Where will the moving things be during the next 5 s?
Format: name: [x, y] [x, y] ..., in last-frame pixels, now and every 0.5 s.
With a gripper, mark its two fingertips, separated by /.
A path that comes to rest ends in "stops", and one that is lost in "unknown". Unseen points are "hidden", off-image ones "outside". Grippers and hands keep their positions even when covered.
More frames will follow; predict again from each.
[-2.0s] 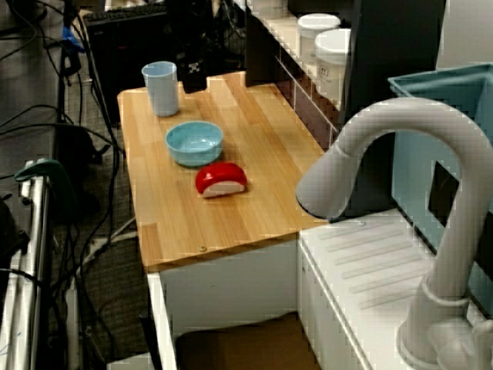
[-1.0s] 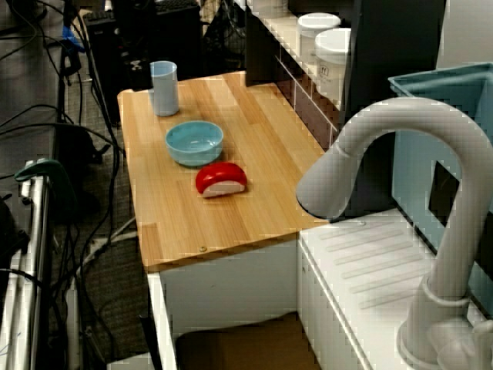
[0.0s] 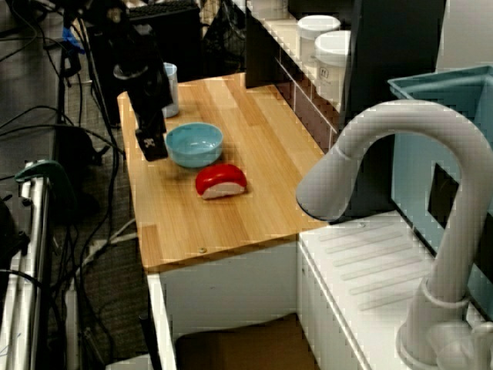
teal bowl: [194, 144] [198, 145] [216, 143] [238, 140] [247, 137] [246, 138] [246, 138] [246, 138] [247, 141] [249, 150] [251, 158]
black robot gripper: [156, 157]/[158, 130] [163, 168]/[163, 140] [187, 169]/[183, 142] [208, 161]/[201, 136] [213, 145]/[206, 123] [207, 129]/[202, 107] [227, 138]/[221, 114] [247, 150]/[239, 126] [259, 163]/[251, 138] [259, 176]/[252, 149] [260, 190]/[254, 160]

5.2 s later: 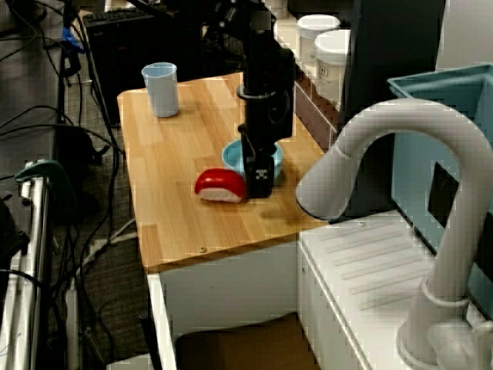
teal bowl: [252, 161] [249, 183] [248, 190] stops
red and white toy sushi: [220, 185] [210, 198] [204, 202] stops
black robot gripper: [260, 195]/[254, 165] [241, 220]/[247, 187] [226, 222]/[239, 188] [215, 195]/[226, 166] [197, 171]/[212, 146] [181, 145]/[199, 124] [174, 114]/[183, 94] [166, 89]/[168, 70] [158, 75]/[159, 57] [156, 82]/[156, 64] [161, 86]/[159, 67]

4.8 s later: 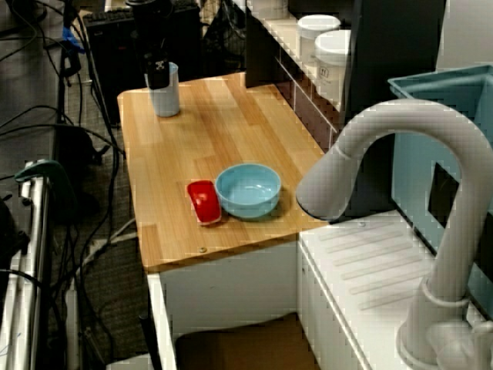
pale blue cup: [163, 89] [163, 89] [163, 89] [163, 89] [164, 89] [166, 89] [171, 89] [172, 85] [184, 82] [201, 83] [224, 98]
black robot gripper: [159, 86]/[158, 67] [164, 86]/[160, 68] [168, 86]/[162, 68] [173, 87]/[164, 70] [176, 94]/[167, 76] [178, 100]/[170, 85] [175, 92]/[173, 86] [174, 85]/[172, 81] [185, 82]/[183, 77] [200, 83]/[198, 79] [225, 99]/[223, 94]

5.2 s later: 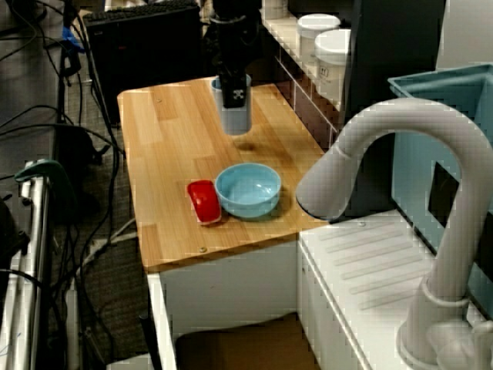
pale blue cup: [233, 103] [240, 116] [239, 122] [236, 122] stops
black robot gripper: [234, 106]/[233, 100] [242, 117]/[240, 111] [241, 123]/[237, 111] [232, 126]/[228, 103] [222, 102]/[218, 83] [215, 89]/[210, 70] [206, 106]/[195, 86] [214, 129]/[194, 108] [224, 147]/[202, 126] [232, 165]/[209, 143] [236, 181]/[213, 158]

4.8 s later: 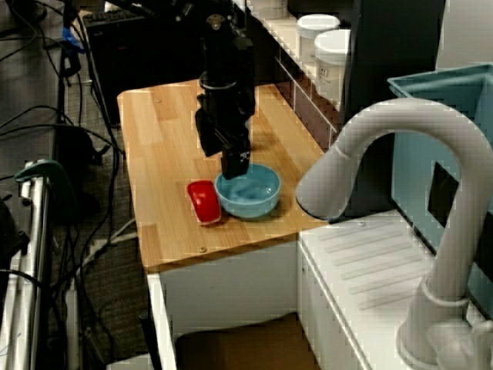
teal bowl: [248, 190] [248, 190] [247, 189] [232, 176] [216, 147] [189, 111] [167, 66] [177, 77] [185, 94] [186, 109] [186, 116]
black robot gripper: [235, 175]/[212, 153] [237, 190]/[215, 167] [238, 190]/[224, 175] [223, 171]/[217, 163] [206, 143]/[202, 136] [181, 108]/[177, 102] [159, 66]/[156, 61] [168, 75]/[165, 69] [176, 90]/[173, 85] [177, 104]/[171, 98] [181, 110]/[163, 97]

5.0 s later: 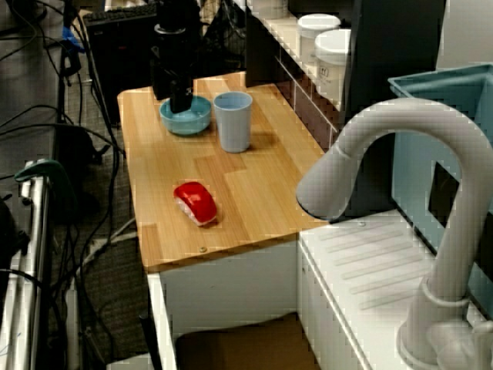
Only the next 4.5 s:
black robot gripper: [181, 110]/[163, 97] [182, 104]/[165, 92] [191, 99]/[180, 82] [187, 112]/[191, 91] [182, 120]/[199, 98] [176, 135]/[201, 114] [166, 158]/[195, 136] [158, 180]/[190, 157] [164, 193]/[197, 170] [172, 207]/[203, 183]

